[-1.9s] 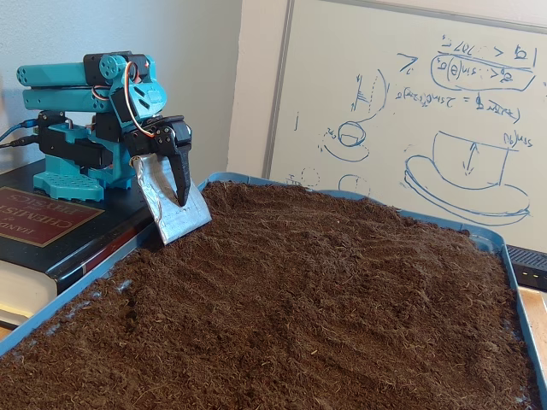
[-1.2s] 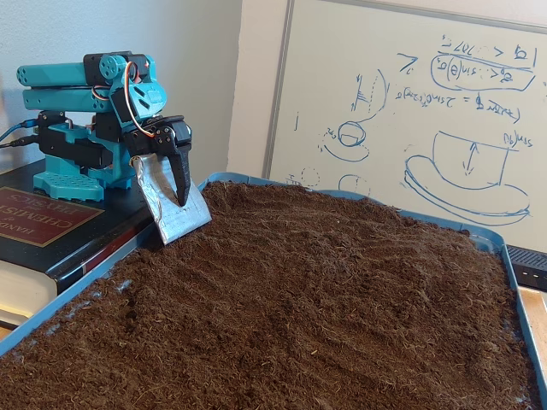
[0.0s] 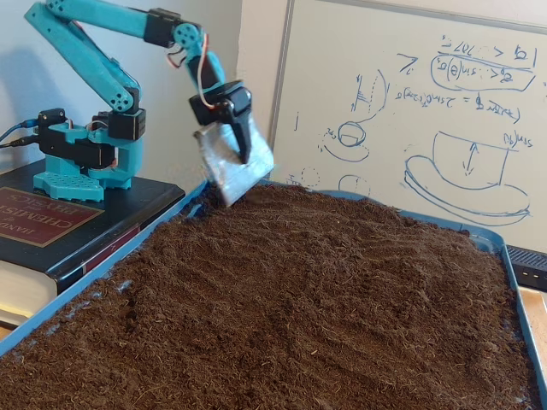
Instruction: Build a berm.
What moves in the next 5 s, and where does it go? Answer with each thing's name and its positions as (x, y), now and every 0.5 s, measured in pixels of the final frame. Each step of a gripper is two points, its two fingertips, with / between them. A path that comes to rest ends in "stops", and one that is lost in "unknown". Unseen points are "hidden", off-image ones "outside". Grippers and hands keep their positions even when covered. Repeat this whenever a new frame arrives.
silver scoop blade: (235, 160) (255, 156) (238, 156) (218, 167) (211, 181) (210, 182) (215, 183) (222, 187) (230, 190) (239, 192) (257, 191)
robot gripper: (244, 164)/(238, 167) (262, 159)/(256, 160) (243, 163)/(237, 162) (224, 174)/(218, 174) (218, 185)/(211, 186) (216, 184)/(209, 185) (223, 187)/(216, 187) (231, 195)/(223, 194) (238, 198)/(231, 197) (246, 202)/(238, 200) (267, 200)/(258, 200)

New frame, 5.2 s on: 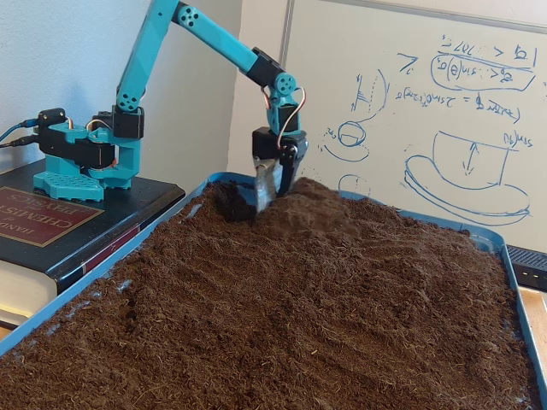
silver scoop blade: (268, 190) (290, 182) (296, 162) (249, 157) (203, 182) (198, 194) (195, 200) (203, 205) (210, 210) (218, 214) (237, 208)
robot gripper: (279, 198)/(270, 198) (302, 190)/(293, 192) (304, 165)/(297, 168) (256, 162)/(250, 164) (210, 188)/(203, 189) (205, 200)/(198, 200) (202, 208)/(195, 208) (211, 214)/(203, 214) (219, 220)/(211, 220) (228, 226)/(220, 225) (249, 220)/(240, 220)

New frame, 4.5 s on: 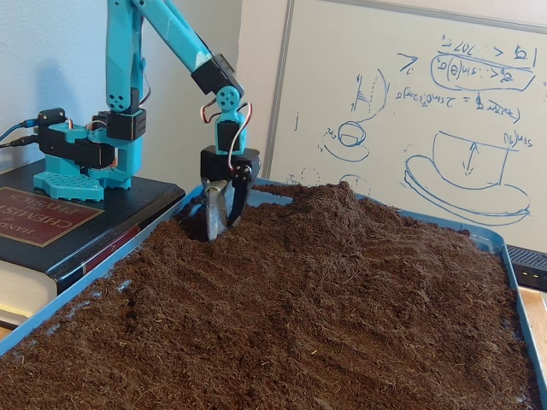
silver scoop blade: (218, 214) (237, 208) (257, 202) (276, 196) (275, 179) (259, 163) (195, 189) (170, 207) (171, 212) (176, 220) (183, 227)
robot gripper: (228, 226)/(220, 225) (249, 220)/(240, 220) (270, 213)/(260, 214) (291, 206)/(280, 208) (288, 186)/(279, 188) (268, 166)/(262, 168) (204, 194)/(197, 195) (178, 212)/(171, 213) (178, 218)/(171, 218) (185, 230)/(177, 230) (191, 237)/(183, 236)

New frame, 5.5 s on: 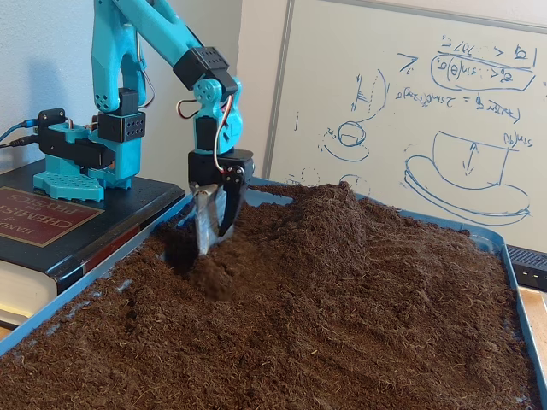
silver scoop blade: (211, 224) (212, 236) (217, 241) (224, 240) (237, 233) (251, 226) (261, 219) (272, 198) (228, 154) (182, 174) (161, 215)
robot gripper: (220, 236)/(212, 236) (226, 244)/(214, 244) (233, 248)/(220, 248) (239, 247)/(227, 247) (253, 239)/(241, 240) (265, 233)/(255, 235) (274, 228)/(264, 230) (283, 206)/(275, 208) (236, 162)/(229, 164) (189, 182)/(182, 183) (168, 222)/(161, 223)

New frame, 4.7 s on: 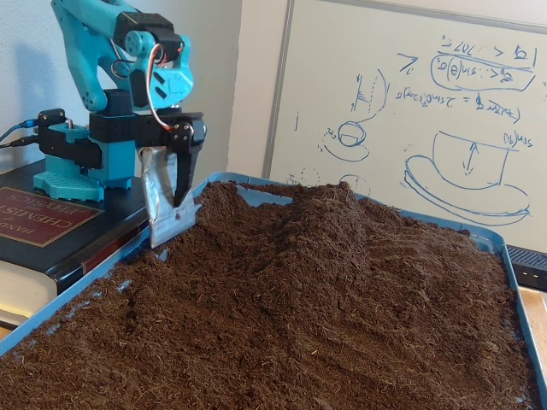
silver scoop blade: (168, 199) (156, 226) (165, 242) (178, 255) (216, 249) (236, 251) (252, 247) (250, 206) (285, 166) (368, 173) (384, 211)
robot gripper: (175, 207)/(168, 208) (162, 232)/(156, 233) (175, 250)/(166, 250) (190, 266)/(179, 265) (231, 261)/(220, 261) (253, 262)/(241, 263) (268, 256)/(256, 258) (259, 213)/(251, 214) (294, 172)/(287, 174) (378, 174)/(371, 178) (394, 213)/(387, 217)

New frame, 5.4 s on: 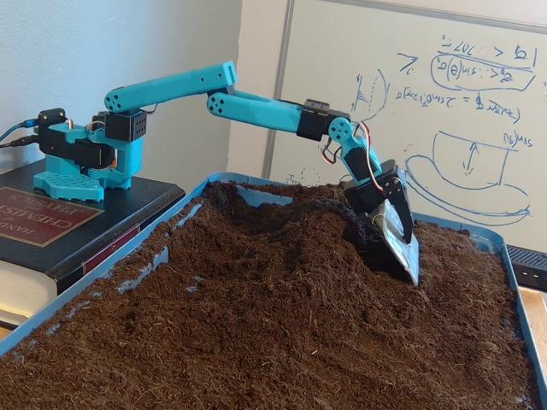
silver scoop blade: (397, 243) (387, 243) (362, 238) (360, 220) (387, 199) (392, 232) (386, 238) (368, 235) (353, 227) (352, 215) (362, 203)
robot gripper: (408, 244)/(400, 249) (397, 247)/(390, 250) (372, 244)/(365, 247) (369, 226)/(362, 229) (397, 201)/(390, 205) (402, 232)/(394, 235) (397, 239)/(389, 243) (378, 239)/(370, 242) (362, 232)/(355, 235) (360, 217)/(353, 220) (369, 202)/(362, 206)

